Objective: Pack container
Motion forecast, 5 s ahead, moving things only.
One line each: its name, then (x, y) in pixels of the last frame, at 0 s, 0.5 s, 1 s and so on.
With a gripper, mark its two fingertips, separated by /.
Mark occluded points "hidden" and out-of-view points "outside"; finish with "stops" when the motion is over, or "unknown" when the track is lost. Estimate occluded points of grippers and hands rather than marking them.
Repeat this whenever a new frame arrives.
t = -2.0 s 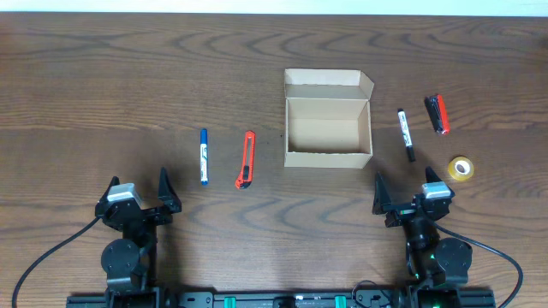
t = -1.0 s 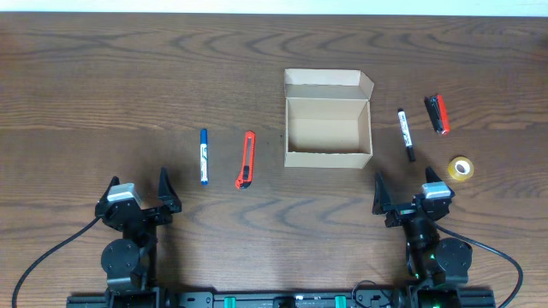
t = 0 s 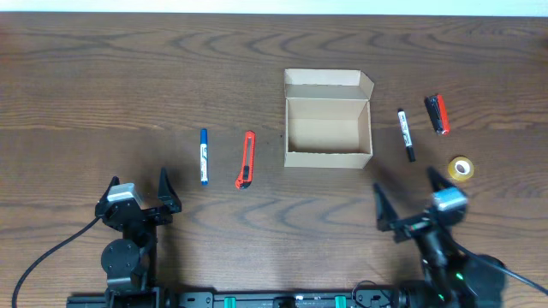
robot's right gripper: (382, 183)/(432, 169) (434, 175)/(495, 180) (455, 148)/(521, 160) (465, 135)/(520, 157) (486, 139)/(531, 169) (480, 132)/(523, 160) (460, 155)/(494, 184) (485, 166)/(516, 200) (470, 170)/(499, 202) stops

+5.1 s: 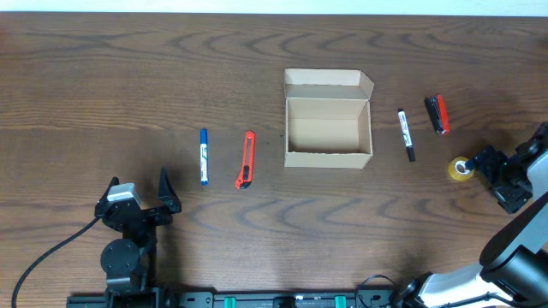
yellow tape roll: (461, 169) (461, 169) (461, 169) (462, 170) (469, 177) (459, 159) (414, 90) (346, 84) (330, 117) (329, 133) (327, 140)
robot's right gripper: (470, 168)/(499, 199) (465, 173)/(494, 204) (466, 171)/(495, 202) (464, 172)/(493, 201) (477, 183)/(481, 186) (461, 172)/(461, 172) (424, 75)/(424, 75) (348, 80)/(348, 80) (335, 117)/(335, 117) (336, 132)/(336, 132) (330, 137)/(344, 133)

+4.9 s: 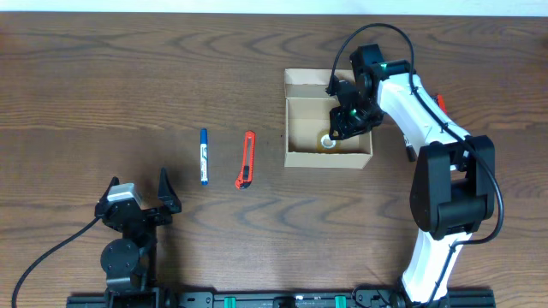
robot's right gripper: (331, 137)/(342, 134) (325, 118)/(349, 111) (401, 73)/(453, 71) (428, 94)/(475, 100) (434, 106)/(476, 113) (431, 118)/(467, 125) (427, 117)/(464, 119) (422, 124)/(458, 126) (425, 124)/(458, 126) (424, 117)/(460, 119) (423, 114)/(458, 116)

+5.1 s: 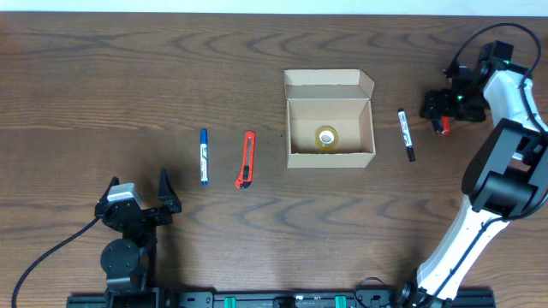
red and black stapler: (438, 115) (438, 115) (436, 108) (421, 67) (355, 71) (327, 93) (335, 115) (335, 120) (331, 136) (323, 143) (314, 152)
robot's right gripper: (422, 115)/(455, 117) (429, 117)/(441, 118) (434, 118)/(436, 118) (420, 60)/(421, 60) (350, 74)/(351, 74) (318, 104)/(319, 103) (341, 115)/(342, 115) (331, 122)/(332, 122) (329, 139)/(330, 138) (322, 147)/(338, 139) (317, 120)/(347, 103)

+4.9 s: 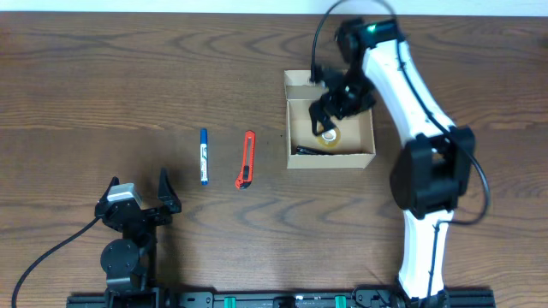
robot's right gripper: (316, 130)/(345, 114) (386, 86)/(440, 73) (416, 101)/(464, 104) (388, 140)/(427, 140) (397, 138)/(433, 139) (390, 142)/(424, 142) (394, 136)/(427, 136) (394, 136)/(427, 136) (393, 140)/(425, 140) (397, 141)/(422, 141) (402, 142)/(416, 142)

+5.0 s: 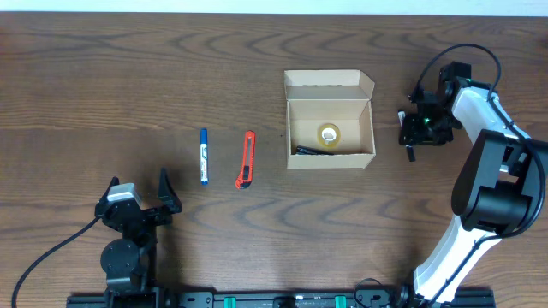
white marker with black cap: (406, 135) (408, 136) (396, 99) (347, 79) (323, 104) (326, 130) (327, 131) (330, 124) (322, 132) (317, 140) (316, 142)
robot's right gripper: (402, 142)/(416, 142) (410, 142)/(410, 142) (407, 109)/(407, 109) (336, 81)/(336, 81) (329, 112)/(329, 112) (330, 137)/(330, 137) (329, 134)/(329, 134) (337, 127)/(337, 127) (327, 135)/(346, 123) (322, 133)/(350, 117) (394, 65)/(454, 47)

